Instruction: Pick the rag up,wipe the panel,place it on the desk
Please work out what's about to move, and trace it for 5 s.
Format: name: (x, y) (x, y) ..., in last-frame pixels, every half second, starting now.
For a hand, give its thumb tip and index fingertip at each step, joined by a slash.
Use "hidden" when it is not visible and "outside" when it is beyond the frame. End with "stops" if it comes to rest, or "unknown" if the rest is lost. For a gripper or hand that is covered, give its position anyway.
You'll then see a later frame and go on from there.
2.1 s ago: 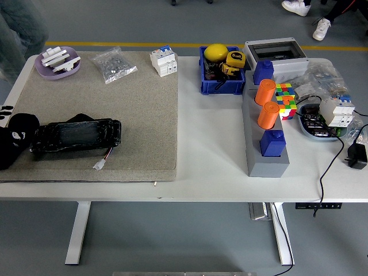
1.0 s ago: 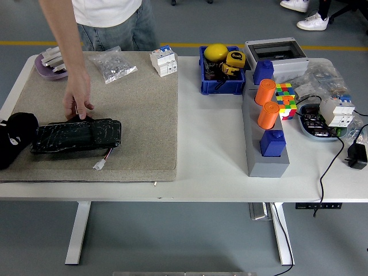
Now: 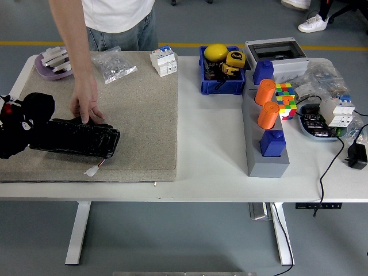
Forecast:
black rag: (23, 125) (22, 132) (58, 138) (93, 145) (96, 145) (77, 141) (49, 136) (28, 135) (26, 134) (45, 135) (73, 139)
left robot hand: (35, 125)/(33, 110) (35, 132)/(32, 117) (71, 140)/(70, 123) (106, 150)/(108, 133) (109, 149)/(110, 132) (90, 143)/(88, 126) (62, 137)/(58, 121) (40, 135)/(34, 119) (37, 135)/(31, 119) (56, 136)/(50, 120) (85, 142)/(81, 124)

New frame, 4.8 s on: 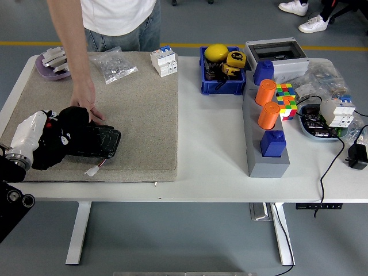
black rag: (61, 137) (90, 143) (99, 145) (88, 143) (61, 138) (35, 137) (27, 135) (39, 136) (69, 139) (99, 146) (93, 144)
human hand: (88, 122)/(103, 124) (89, 122)/(103, 122) (88, 122)/(103, 122) (87, 122)/(102, 122) (85, 122)/(101, 124) (81, 123)/(99, 123) (73, 122)/(100, 121) stops
left robot hand: (72, 139)/(67, 121) (103, 146)/(102, 128) (112, 149)/(111, 132) (101, 146)/(98, 128) (73, 139)/(68, 122) (47, 138)/(39, 121) (36, 136)/(27, 119) (50, 136)/(42, 119) (81, 141)/(76, 124) (111, 150)/(109, 132) (104, 147)/(101, 129)

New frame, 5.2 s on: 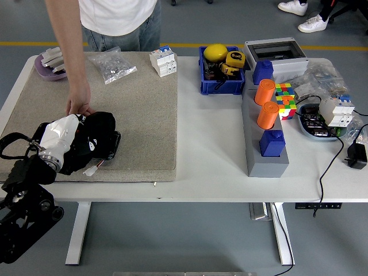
black rag: (87, 141) (60, 137) (36, 136) (15, 131) (9, 129) (10, 132) (11, 135) stops
human hand: (71, 122)/(102, 122) (72, 123)/(103, 122) (72, 123)/(103, 122) (74, 117)/(89, 120) outside outside outside outside outside outside outside
left robot hand: (98, 144)/(94, 126) (71, 139)/(63, 122) (45, 137)/(36, 121) (23, 134)/(12, 118) (16, 134)/(5, 118) (18, 137)/(8, 121) (20, 141)/(14, 125) (20, 142)/(15, 123) (22, 127)/(14, 108) (24, 106)/(14, 90) (14, 98)/(12, 87)

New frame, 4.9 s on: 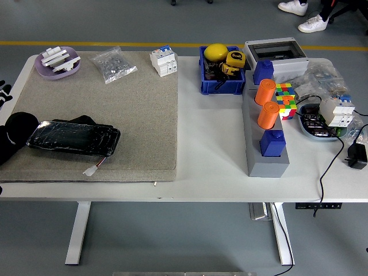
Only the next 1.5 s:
left robot hand: (12, 97)/(10, 86) (22, 103)/(18, 92) stops

